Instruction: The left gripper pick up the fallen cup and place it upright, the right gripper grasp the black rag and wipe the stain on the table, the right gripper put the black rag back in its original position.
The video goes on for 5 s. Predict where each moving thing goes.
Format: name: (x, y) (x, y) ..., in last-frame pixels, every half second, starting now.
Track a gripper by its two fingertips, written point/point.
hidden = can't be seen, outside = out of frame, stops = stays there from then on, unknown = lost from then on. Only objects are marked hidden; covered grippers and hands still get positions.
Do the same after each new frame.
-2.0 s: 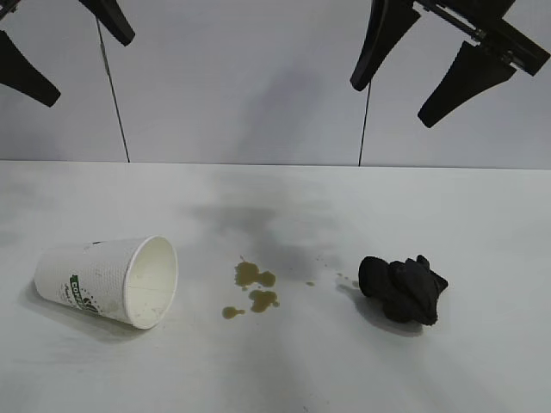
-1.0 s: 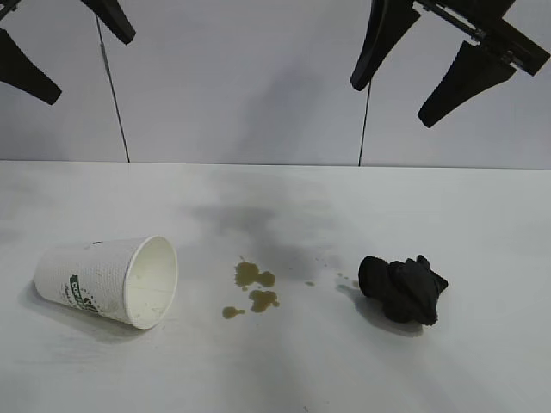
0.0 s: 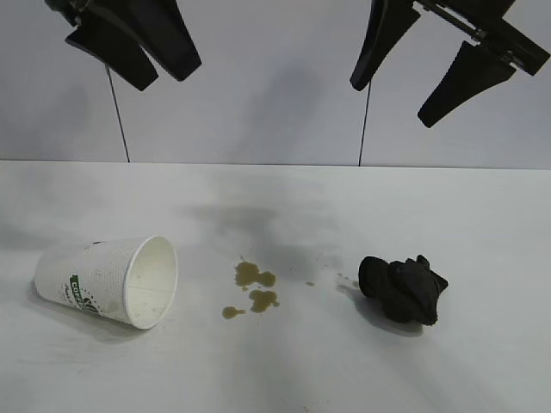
white paper coffee cup: (108, 281) (108, 281) (108, 281) (108, 281) (108, 281) (109, 281) (112, 276) (122, 270) (201, 194) (139, 145) (117, 157)
left gripper: (149, 83)/(189, 72) (154, 138)/(171, 84) (80, 234)/(135, 164) (87, 269)/(140, 200) (96, 295)/(145, 226) (95, 315)/(144, 249) (122, 313)/(160, 254) (143, 302)/(169, 247) (229, 204)/(225, 166) (154, 129)/(148, 109) (127, 131)/(119, 117)

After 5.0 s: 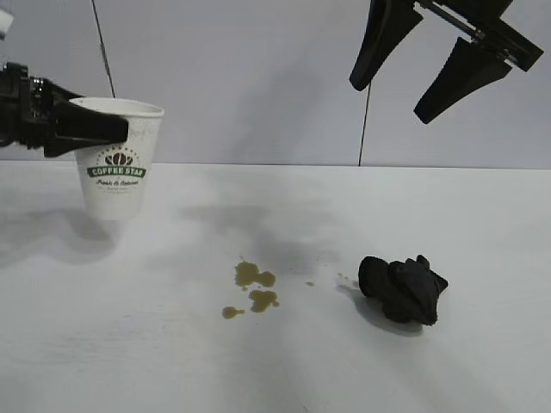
white paper coffee cup: (117, 157) (119, 186) (119, 199) (115, 207) (103, 214) (101, 216) stops
left gripper: (127, 131)/(119, 117) (130, 164)/(121, 146) (132, 180)/(121, 160) (131, 185)/(119, 168) (130, 192)/(118, 175) (124, 213)/(110, 184) (118, 232)/(103, 193) outside outside outside outside

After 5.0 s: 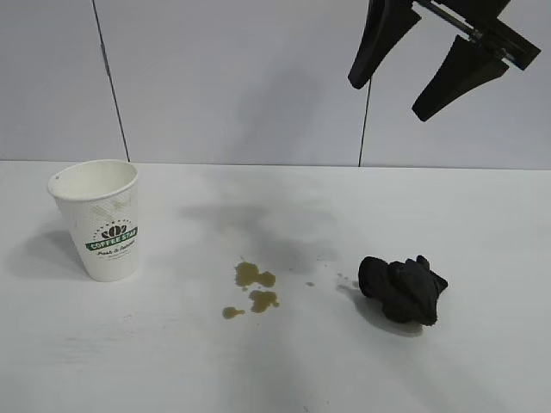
black rag: (403, 288) (403, 288) (403, 288) (403, 288) (403, 288) (398, 283) (371, 254) (345, 225) (273, 215) (244, 272) (260, 293)
right gripper: (353, 84)/(418, 116) (356, 86)/(420, 118) (379, 113)/(444, 131) (367, 210)/(426, 217) (360, 263)/(414, 256) (375, 278)/(425, 254) (359, 246)/(391, 232) (342, 214)/(358, 209) (271, 201)/(281, 201) (243, 265)/(253, 261) (263, 294)/(272, 287)

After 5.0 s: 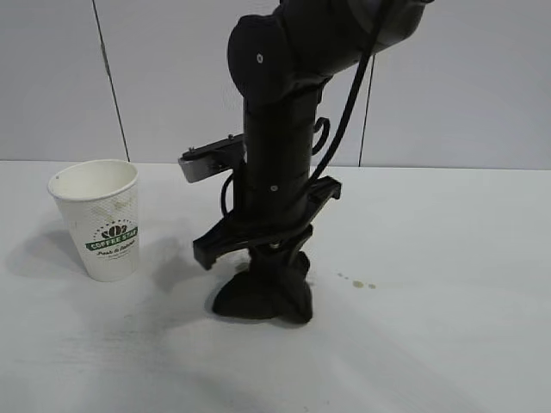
black rag: (267, 291) (277, 278) (202, 286) (259, 277) (339, 277) (349, 283) (326, 264) (376, 257) (270, 272) (322, 268) (329, 269)
right gripper: (270, 293)/(279, 285) (276, 277)/(285, 271) (206, 284)/(215, 279) (265, 283)/(274, 276) (340, 277)/(350, 270) (350, 278)/(360, 272) (330, 264)/(339, 258) (378, 253)/(388, 247) (277, 264)/(288, 262) (324, 259)/(343, 254) (301, 240)/(366, 233)

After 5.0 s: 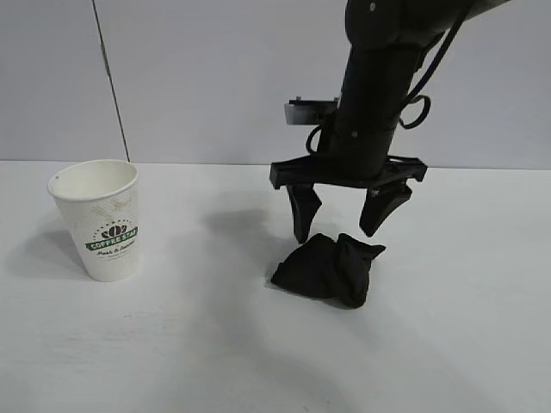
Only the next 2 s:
right gripper: (301, 240)/(366, 233) (532, 133)/(544, 129) outside outside outside

